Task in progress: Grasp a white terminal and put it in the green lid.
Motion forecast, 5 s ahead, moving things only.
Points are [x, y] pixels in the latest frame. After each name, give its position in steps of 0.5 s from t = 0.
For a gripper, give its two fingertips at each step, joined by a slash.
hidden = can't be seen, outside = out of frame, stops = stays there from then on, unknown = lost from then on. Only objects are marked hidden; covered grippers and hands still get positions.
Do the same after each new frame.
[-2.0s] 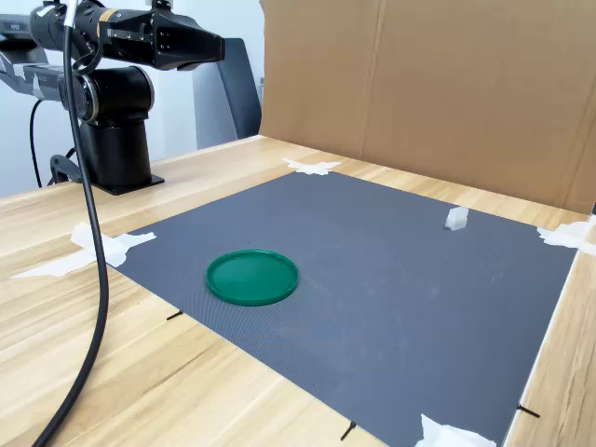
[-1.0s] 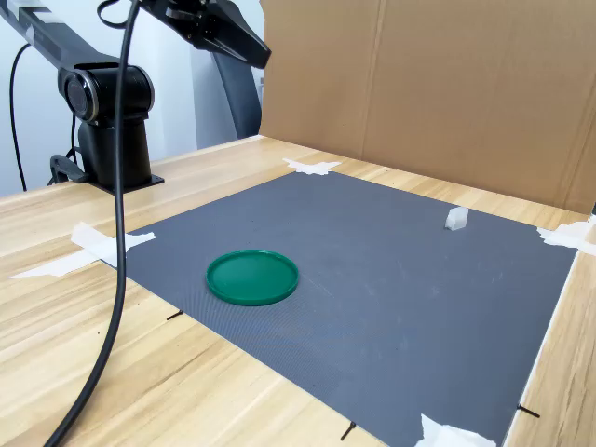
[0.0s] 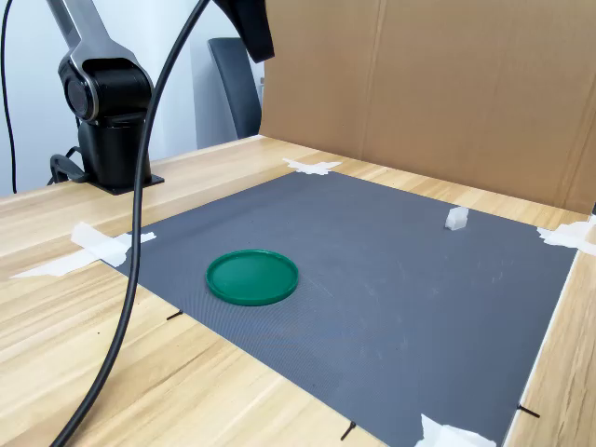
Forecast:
black robot gripper: [262, 57]/[265, 60] [363, 31]/[367, 34] [419, 37]/[423, 40] [452, 43]/[456, 44] [477, 63]/[484, 64] [466, 98]/[493, 102] [468, 94]/[508, 102] [451, 137]/[491, 146] [444, 168]/[483, 179] [444, 191]/[481, 205] [438, 209]/[472, 225]

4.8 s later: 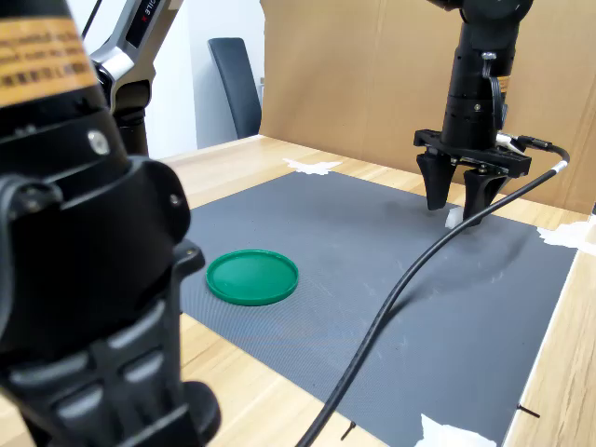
white terminal: [456, 219] [456, 219] [453, 218] [455, 181] [408, 156] [298, 180] [259, 222] [246, 255] [244, 264] stops
black robot gripper: [437, 207]/[472, 223] [440, 213]/[472, 228] [449, 218]/[461, 223] [450, 182]/[463, 186] [405, 159]/[413, 163] [298, 182]/[301, 188] [259, 223]/[262, 231] [246, 254]/[253, 267] [244, 262]/[254, 279] outside outside

